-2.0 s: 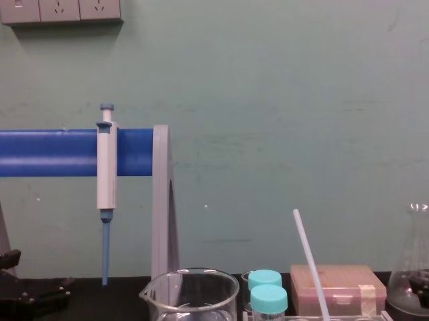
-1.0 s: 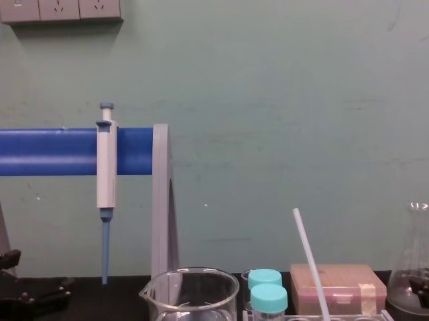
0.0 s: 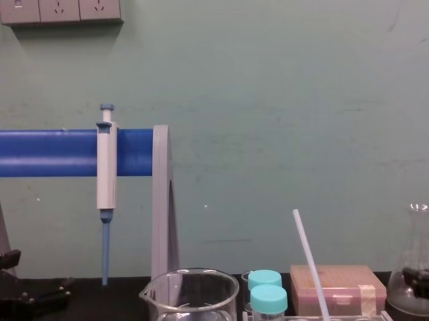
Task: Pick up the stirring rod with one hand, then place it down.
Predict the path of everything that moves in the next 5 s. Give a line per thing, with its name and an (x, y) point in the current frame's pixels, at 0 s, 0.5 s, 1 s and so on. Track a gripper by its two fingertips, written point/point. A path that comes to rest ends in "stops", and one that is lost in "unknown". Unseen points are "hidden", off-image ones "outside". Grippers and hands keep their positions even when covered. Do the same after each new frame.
white plastic stirring rod: (322, 303) (322, 303) (322, 303) (322, 303) (323, 302) (324, 302) (325, 301) (324, 295) (321, 254) (339, 165) (356, 116)
right black gripper: (404, 274)/(425, 274) (336, 201)/(377, 199) (290, 228)/(330, 227) (279, 251)/(319, 249) (286, 250)/(315, 249) (292, 249)/(311, 249) (298, 249)/(308, 249) (297, 244)/(308, 243) (298, 206)/(310, 203) (324, 118)/(337, 117) (343, 70)/(357, 70)

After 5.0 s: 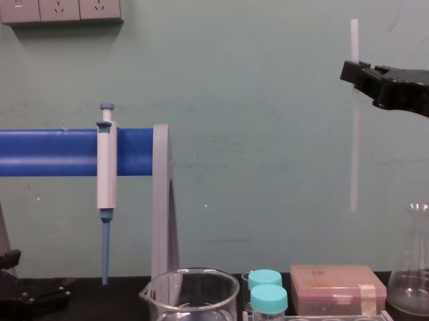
white plastic stirring rod: (356, 116) (355, 119) (355, 122) (355, 124) (354, 125) (354, 126) (353, 134) (338, 175) (329, 220) (327, 248) (328, 274)
right black gripper: (343, 70)/(357, 70) (342, 74)/(357, 73) (342, 76)/(357, 75) (341, 78)/(356, 77) (340, 80)/(355, 78) (340, 80)/(355, 79) (339, 88)/(353, 87) (326, 129)/(341, 129) (314, 172)/(328, 171) (311, 199)/(324, 198) (311, 225)/(324, 223)

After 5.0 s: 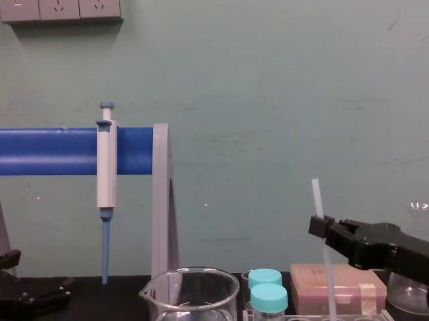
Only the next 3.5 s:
white plastic stirring rod: (328, 274) (329, 290) (327, 293) (318, 300) stops
right black gripper: (311, 225)/(324, 223) (310, 240)/(323, 238) (308, 242)/(322, 238) (299, 241)/(323, 232) (301, 234)/(339, 221) (388, 266)/(417, 271) (391, 269)/(421, 276) (390, 267)/(421, 275)

